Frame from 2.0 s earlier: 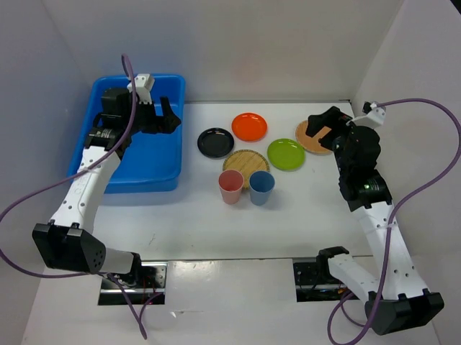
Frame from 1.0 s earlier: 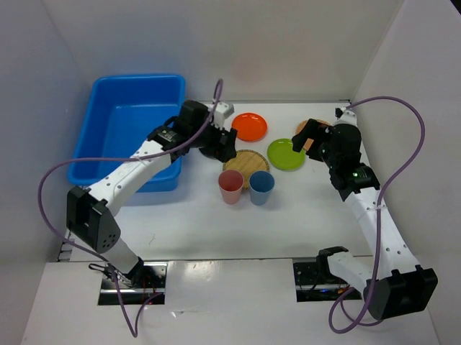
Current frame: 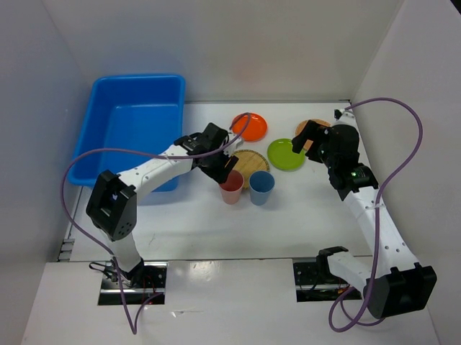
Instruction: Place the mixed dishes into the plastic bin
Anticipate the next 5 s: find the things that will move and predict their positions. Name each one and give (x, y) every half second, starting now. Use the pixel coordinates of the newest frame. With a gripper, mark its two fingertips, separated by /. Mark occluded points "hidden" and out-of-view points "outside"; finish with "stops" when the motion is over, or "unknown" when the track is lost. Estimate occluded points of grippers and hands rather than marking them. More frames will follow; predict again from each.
pink plastic cup: (231, 186) (225, 184) (170, 111) (120, 124) (107, 151) (104, 161) (102, 161) stops
robot's left gripper: (214, 172)/(225, 181) (218, 175)/(218, 175) (155, 105)/(155, 105) (101, 133)/(101, 133) (88, 161)/(88, 161) (93, 167)/(93, 167) (86, 171)/(98, 164) (66, 145)/(89, 133) (151, 121)/(173, 121) (209, 139)/(228, 146) (237, 166)/(255, 177)
robot's right gripper: (294, 140)/(317, 147) (294, 143)/(317, 151) (293, 143)/(316, 151) (292, 144)/(315, 152) (281, 150)/(303, 156) (278, 152)/(299, 158) (275, 156)/(297, 160) (271, 159)/(293, 162) (269, 165)/(288, 167) (270, 166)/(292, 171) (291, 149)/(314, 161)

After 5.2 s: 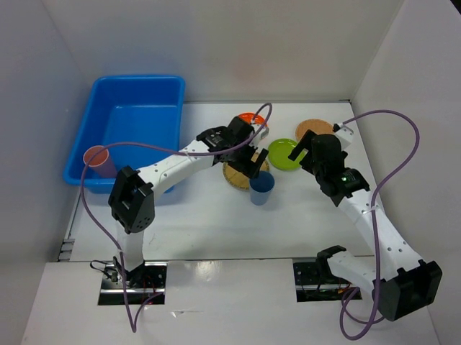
blue plastic cup: (261, 188) (256, 177) (240, 155) (158, 113) (96, 118) (92, 134) (92, 141) (97, 152) (101, 161) stops
robot's left gripper: (239, 165)/(257, 176) (250, 177)/(250, 177) (237, 147)/(237, 147) (142, 109)/(142, 109) (79, 119)/(79, 119) (73, 139)/(73, 139) (77, 144)/(77, 144) (80, 150)/(80, 150) (87, 166)/(88, 165) (64, 146)/(88, 133) (99, 115)/(122, 108)
robot's right gripper: (295, 150)/(317, 163) (298, 150)/(319, 165) (281, 148)/(302, 159) (270, 140)/(292, 148) (272, 133)/(293, 142) (284, 130)/(303, 143) (290, 128)/(309, 142) (272, 138)/(289, 149) (271, 157)/(288, 169) (263, 172)/(278, 182) (256, 168)/(265, 175)

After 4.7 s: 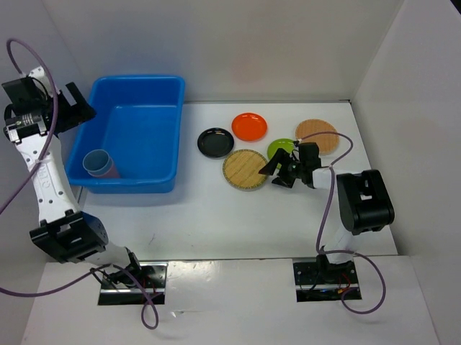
yellowish bamboo plate: (246, 169) (245, 169) (245, 169) (242, 141) (237, 145) (231, 150) (227, 144) (176, 93) (142, 104) (152, 115) (148, 121)
robot's left gripper: (70, 122)/(95, 111) (107, 116)/(129, 110) (132, 118)/(150, 115) (193, 132)/(199, 137) (208, 137)/(210, 140) (217, 141)/(218, 144) (219, 144)/(219, 144) (166, 96)/(166, 96) (136, 112)/(136, 112) (146, 120)/(146, 120) (147, 128)/(147, 128)
robot's right gripper: (260, 172)/(272, 181) (258, 171)/(263, 175) (261, 171)/(261, 171) (262, 142)/(263, 142) (254, 149)/(254, 149) (252, 149)/(252, 149) (251, 146)/(252, 146) (260, 132)/(278, 133) (265, 136)/(284, 141) (277, 135)/(295, 144) (283, 136)/(302, 146)

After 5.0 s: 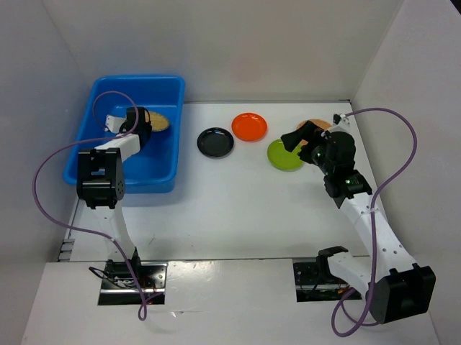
light orange woven plate: (317, 137) (317, 137) (317, 137) (317, 137) (317, 137) (317, 137) (317, 136) (315, 131) (314, 121) (276, 115) (251, 116)
robot's left gripper: (147, 128)/(147, 128) (148, 131)/(149, 125) (143, 137)/(148, 119) (131, 125)/(143, 107) (121, 93)/(139, 78) (125, 86)/(144, 73) (123, 82)/(141, 70) (122, 82)/(140, 70) (166, 84)/(177, 82) (211, 113)/(212, 112) (225, 116)/(223, 115)
robot's right gripper: (283, 136)/(302, 146) (301, 136)/(317, 153) (300, 147)/(314, 166) (308, 147)/(318, 166) (311, 150)/(318, 168) (319, 142)/(321, 160) (315, 148)/(315, 153) (317, 146)/(317, 146) (320, 136)/(320, 136) (285, 127)/(285, 127) (268, 127)/(268, 127)

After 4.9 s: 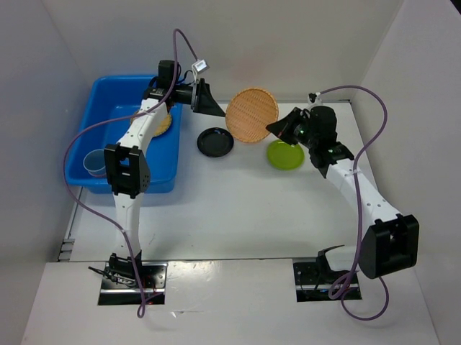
light orange woven plate: (252, 116) (247, 115) (243, 116) (211, 87) (164, 97) (140, 107) (145, 113) (149, 118) (149, 119) stops
robot's left gripper: (225, 115)/(223, 114) (226, 117)/(225, 116) (233, 122)/(233, 122) (209, 99)/(209, 99) (136, 101)/(136, 101) (141, 116)/(141, 116) (146, 121)/(146, 121) (148, 128)/(150, 120) (141, 131)/(147, 113) (131, 120)/(138, 100) (133, 131)/(143, 112)
robot's right gripper: (268, 127)/(268, 127) (265, 127)/(265, 127) (260, 128)/(260, 128) (254, 122)/(269, 130) (267, 129)/(284, 139) (272, 134)/(289, 146) (276, 138)/(292, 151) (277, 139)/(293, 152) (276, 141)/(292, 154) (275, 142)/(291, 155) (282, 145)/(298, 159)

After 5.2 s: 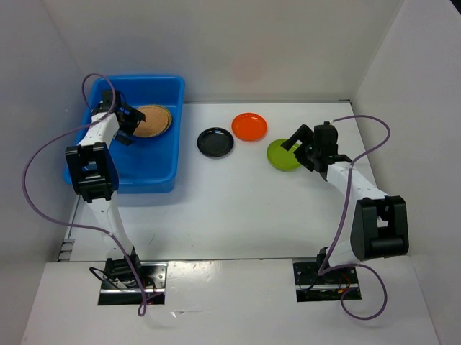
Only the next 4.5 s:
light orange woven plate: (147, 121) (147, 121) (151, 117) (152, 117) (153, 117) stops
green plastic plate: (285, 155) (285, 155) (285, 155) (285, 155) (285, 155) (285, 155) (285, 154) (284, 154) (274, 140) (264, 122)
robot's left gripper: (133, 140)/(143, 122) (134, 139)/(144, 121) (136, 127)/(148, 111) (134, 130)/(149, 117) (135, 132)/(150, 119) (137, 119)/(153, 107) (132, 114)/(151, 105) (127, 85)/(151, 78) (152, 90)/(168, 89) (190, 114)/(195, 115)
robot's right gripper: (283, 145)/(299, 159) (284, 145)/(300, 160) (283, 148)/(299, 162) (283, 148)/(298, 162) (284, 148)/(300, 163) (287, 150)/(303, 165) (293, 160)/(307, 174) (294, 162)/(298, 166) (295, 158)/(295, 158) (285, 125)/(285, 125)

